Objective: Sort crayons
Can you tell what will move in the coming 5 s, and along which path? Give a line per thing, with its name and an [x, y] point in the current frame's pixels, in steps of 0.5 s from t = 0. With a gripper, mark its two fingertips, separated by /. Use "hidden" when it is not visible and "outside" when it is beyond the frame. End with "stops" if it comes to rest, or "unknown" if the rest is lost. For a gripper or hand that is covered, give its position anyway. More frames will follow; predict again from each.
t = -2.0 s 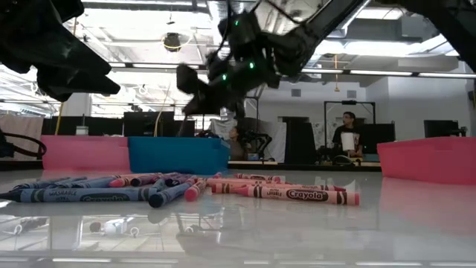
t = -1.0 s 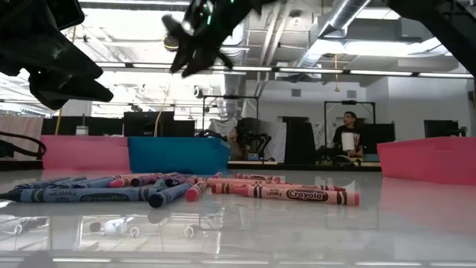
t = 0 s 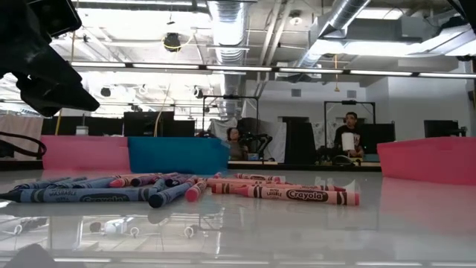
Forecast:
blue-violet crayon: [39, 184] [39, 184] [39, 184] [38, 184] [37, 184] [34, 184] [27, 183] hidden hidden hidden hidden
robot's left gripper: [95, 107]/[77, 86] [89, 102]/[67, 78] [86, 81]/[41, 57] [39, 166]/outside [56, 191]/outside [43, 204]/[1, 215] [30, 208]/[28, 208] [58, 171]/[56, 171] outside outside outside

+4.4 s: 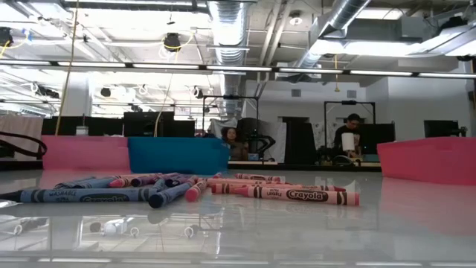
robot's right gripper: outside outside outside outside outside outside outside outside outside outside [133, 37]/[133, 37]

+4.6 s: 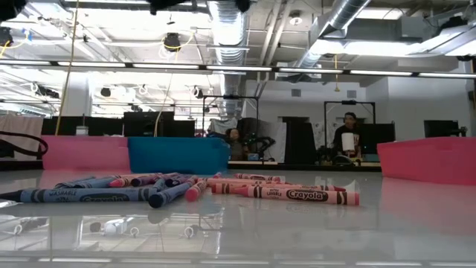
robot's left gripper: outside outside outside outside outside outside [59, 12]/outside [59, 13]/outside [61, 17]/outside [61, 25]/outside [61, 25]/outside
robot's right gripper: [155, 5]/[156, 5] [127, 50]/[127, 50] [118, 98]/[118, 99] [131, 135]/[132, 136] [124, 129]/[134, 131] [204, 7]/[211, 11] outside [328, 57]/[332, 59] [268, 122]/[277, 123] [251, 165]/[260, 163] [256, 195]/[263, 193]

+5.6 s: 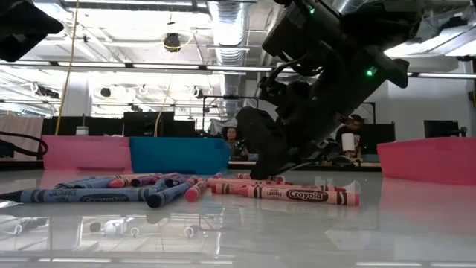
pink crayon: [259, 178] [290, 135] hidden hidden hidden hidden hidden hidden hidden hidden hidden
robot's left gripper: [62, 25]/outside [62, 25]/outside [64, 25]/outside [70, 26]/outside stops
robot's right gripper: [258, 185]/[259, 185] [268, 128]/[269, 129] [446, 70]/[446, 71] outside outside outside outside outside outside outside outside

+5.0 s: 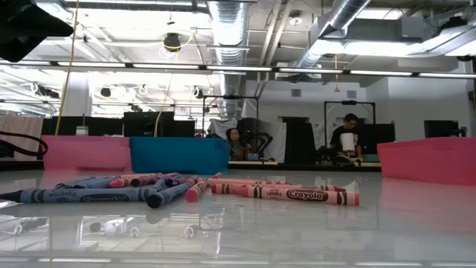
pink crayon: [296, 195] [296, 195] [296, 195] [296, 195] [296, 195] [295, 194] [295, 194] [289, 85] hidden hidden hidden
robot's left gripper: [73, 28]/outside [72, 28]/outside [73, 32]/outside [73, 32]/outside [73, 35]/[54, 1] stops
robot's right gripper: outside [279, 70]/[281, 78] [276, 122]/[279, 123] [275, 142]/[279, 140] [283, 209]/[286, 199] [289, 218]/[291, 213] [284, 203]/[285, 202] [278, 89]/[278, 89] outside outside outside

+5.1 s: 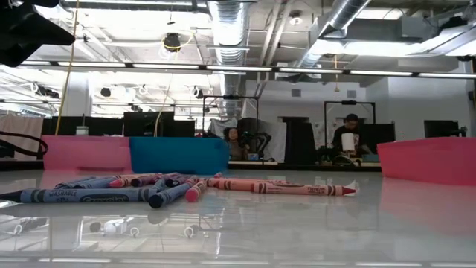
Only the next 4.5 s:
robot's left gripper: [76, 37]/[59, 4] [88, 42]/[76, 13] [86, 44]/[73, 15] [87, 46]/[75, 18] stops
robot's right gripper: outside outside outside outside outside outside outside outside outside/[468, 2] [340, 77]/[339, 77]

